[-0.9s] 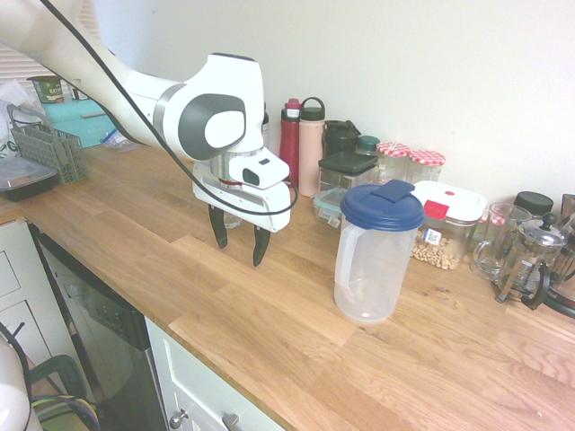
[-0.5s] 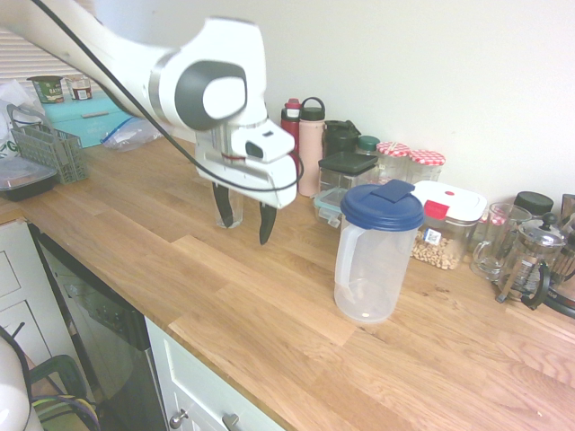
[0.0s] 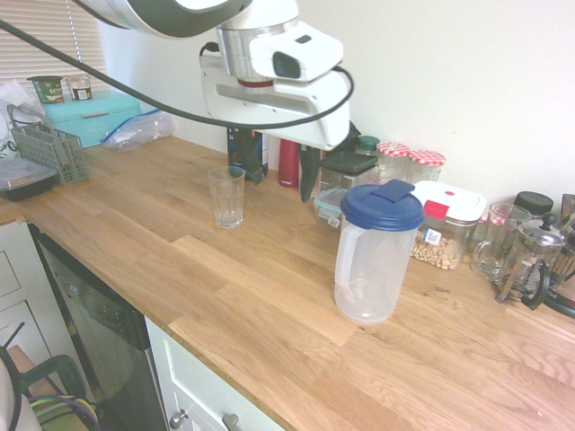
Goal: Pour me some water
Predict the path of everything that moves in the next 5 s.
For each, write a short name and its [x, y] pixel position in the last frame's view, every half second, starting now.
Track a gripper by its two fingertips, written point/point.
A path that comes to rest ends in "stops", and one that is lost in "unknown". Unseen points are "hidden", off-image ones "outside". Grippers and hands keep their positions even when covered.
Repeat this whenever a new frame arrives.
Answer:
clear plastic pitcher with blue lid: [376, 251] [376, 251] [376, 251] [377, 250] [378, 249] [379, 247] [361, 198] [293, 184] [264, 179] [246, 174] [256, 180]
gripper: [311, 196]/[267, 179] [360, 238]/[311, 218] [380, 255]/[335, 234] [381, 255]/[340, 235] [371, 252]/[347, 240] [364, 248]/[356, 244] [355, 200]/[350, 199] [289, 161]/[284, 162] [260, 149]/[256, 151] [250, 135]/[247, 137] [258, 131]/[255, 133]

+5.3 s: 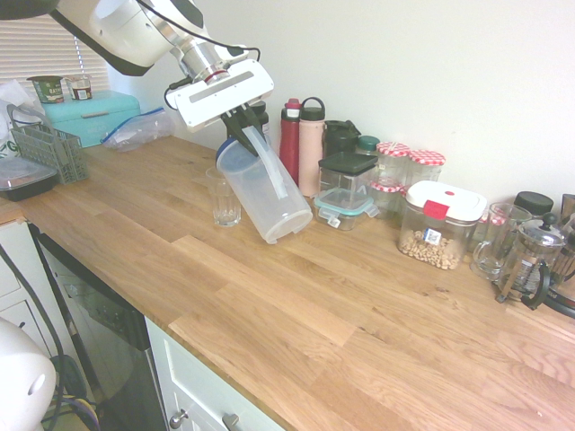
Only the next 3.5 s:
clear plastic pitcher with blue lid: [263, 185] [262, 172] [288, 185] [317, 200] [345, 215] [392, 240] [391, 246] [383, 254]
gripper: [264, 142]/[261, 144] [266, 130]/[263, 132] [277, 97]/[273, 98] [323, 165]/[318, 164] [338, 204]/[334, 203] [366, 236]/[362, 234] [362, 240]/[359, 238] [358, 247]/[355, 245]

